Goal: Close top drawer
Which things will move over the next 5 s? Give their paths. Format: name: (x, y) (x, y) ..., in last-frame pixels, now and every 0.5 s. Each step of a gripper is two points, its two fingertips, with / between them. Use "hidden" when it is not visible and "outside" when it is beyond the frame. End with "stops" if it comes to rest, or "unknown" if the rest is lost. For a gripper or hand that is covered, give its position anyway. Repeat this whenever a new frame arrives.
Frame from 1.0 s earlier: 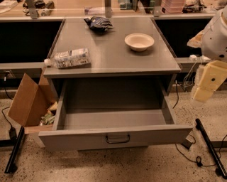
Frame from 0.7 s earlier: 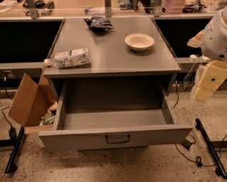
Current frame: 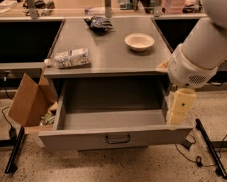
gray top drawer: (115, 114) (115, 114) (115, 114) (115, 114) (115, 114) (115, 114) (115, 113) (115, 111) (115, 111) (115, 109) (114, 104)
robot gripper: (156, 69)/(172, 128) (146, 107)/(154, 137) (148, 135)/(151, 146) (149, 145)/(151, 149) (148, 145)/(150, 149) (146, 146)/(148, 150) (144, 143)/(146, 148) (143, 142)/(145, 146) (143, 141)/(145, 146) (142, 132)/(147, 155) (141, 120)/(154, 168)

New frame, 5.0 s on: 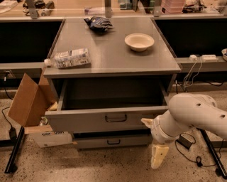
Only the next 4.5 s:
gray top drawer: (114, 104) (114, 104) (114, 103) (114, 102) (113, 101) (113, 100) (113, 99) (113, 95) (112, 93) (112, 93)
robot gripper: (141, 120)/(154, 168) (142, 125)/(149, 152) (143, 124)/(147, 140) (144, 119)/(147, 129) (145, 115)/(146, 119) (145, 113)/(146, 116) (145, 111)/(146, 114) (145, 101)/(151, 124) (145, 94)/(153, 129) (145, 94)/(154, 128)

